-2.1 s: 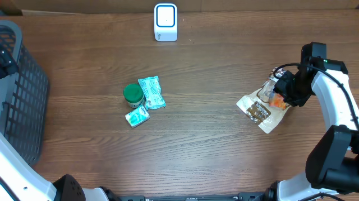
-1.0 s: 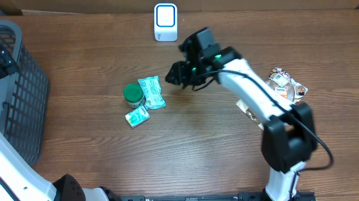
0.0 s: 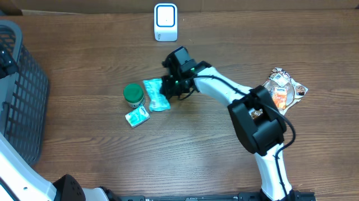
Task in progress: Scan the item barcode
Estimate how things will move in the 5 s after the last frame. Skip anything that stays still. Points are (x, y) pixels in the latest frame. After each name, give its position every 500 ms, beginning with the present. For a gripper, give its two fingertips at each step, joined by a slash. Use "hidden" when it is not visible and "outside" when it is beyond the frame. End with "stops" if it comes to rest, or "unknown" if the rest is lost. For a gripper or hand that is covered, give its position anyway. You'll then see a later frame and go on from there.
long teal wipes packet: (156, 95) (174, 100) (192, 106) (195, 107) (196, 107) (197, 107) (197, 107) (197, 107) (190, 108) (188, 98) (188, 84)
robot's right gripper: (163, 91)/(163, 91) (192, 93)/(199, 94) (195, 94)/(212, 88) (193, 82)/(193, 82) (185, 90)/(185, 90) (210, 87)/(211, 87) (221, 78)/(239, 82) (210, 103)/(222, 106) (196, 109)/(197, 110) (197, 105)/(197, 105) (197, 80)/(197, 80)

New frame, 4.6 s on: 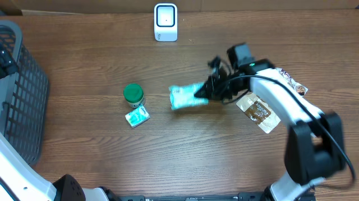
long teal wipes packet: (188, 95) (188, 81) (189, 74) (185, 52) (180, 24) (177, 8) (173, 8) (178, 9) (180, 5) (205, 12) (279, 63)
robot's right gripper: (196, 94)/(196, 94) (197, 81)/(197, 81) (198, 82)/(198, 82) (185, 52)/(185, 52) (176, 2)/(176, 2) (180, 8)/(180, 8) (179, 8)/(179, 7) (182, 8)/(182, 8) (182, 7)/(182, 7) (216, 12)/(216, 12) (296, 74)/(296, 74)

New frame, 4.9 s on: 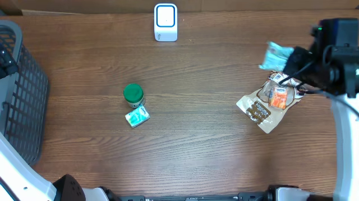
long teal wipes packet: (279, 58) (282, 87) (289, 102) (294, 109) stops
small teal tissue pack: (137, 116) (137, 116) (137, 116) (137, 116) (137, 116) (137, 116) (136, 116) (148, 115) (166, 111) (175, 109) (176, 109)
robot's right gripper: (291, 71)/(291, 71) (291, 95)/(292, 96) (285, 90)/(302, 105) (256, 64)/(275, 73) (172, 94)/(184, 92) (143, 111)/(152, 110) (143, 117)/(149, 117) (152, 121)/(152, 121) (176, 110)/(178, 108) (167, 107)/(179, 100) (186, 96)/(198, 95)

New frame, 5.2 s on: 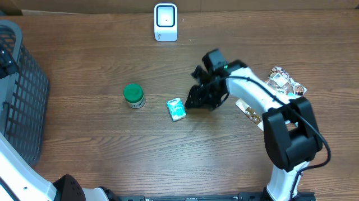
small teal tissue pack: (176, 109) (176, 109) (175, 106) (173, 103) (173, 102) (175, 94) (180, 80) (189, 66) (187, 58) (177, 66) (165, 78)
robot's right gripper: (186, 107)/(194, 107) (181, 115)/(186, 115) (181, 113)/(184, 113) (176, 110)/(182, 110) (175, 108)/(180, 108) (178, 111)/(178, 111) (186, 91)/(186, 91) (195, 78)/(195, 78) (195, 70)/(195, 70) (180, 82)/(180, 82) (171, 89)/(171, 89)

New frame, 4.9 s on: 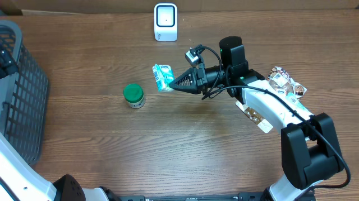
small teal tissue pack: (163, 78) (174, 82) (183, 7) (170, 4) (168, 7) (186, 20) (211, 39) (236, 57) (252, 81) (259, 105) (255, 117)
robot's right gripper: (171, 89)/(171, 89) (181, 90)/(181, 90) (189, 12)/(189, 12) outside (178, 14)/(178, 13) (178, 14)/(178, 14) (176, 21)/(176, 21) (231, 66)/(231, 66) (262, 96)/(262, 96) (259, 106)/(270, 111) (237, 73)/(260, 78)

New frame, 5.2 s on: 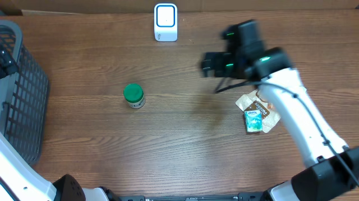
green-lidded jar: (134, 95) (134, 95) (134, 95) (134, 95) (133, 95) hidden hidden (177, 94) (178, 94) (179, 93) (181, 92)
robot's right gripper: (193, 69)/(220, 66) (133, 92)/(156, 78) (123, 101)/(142, 82) (126, 102)/(141, 87) (130, 98)/(141, 88) (163, 86)/(179, 83) (171, 91)/(188, 94) (166, 97)/(192, 90) (165, 97)/(189, 87) (172, 92)/(193, 85) (173, 92)/(191, 86)

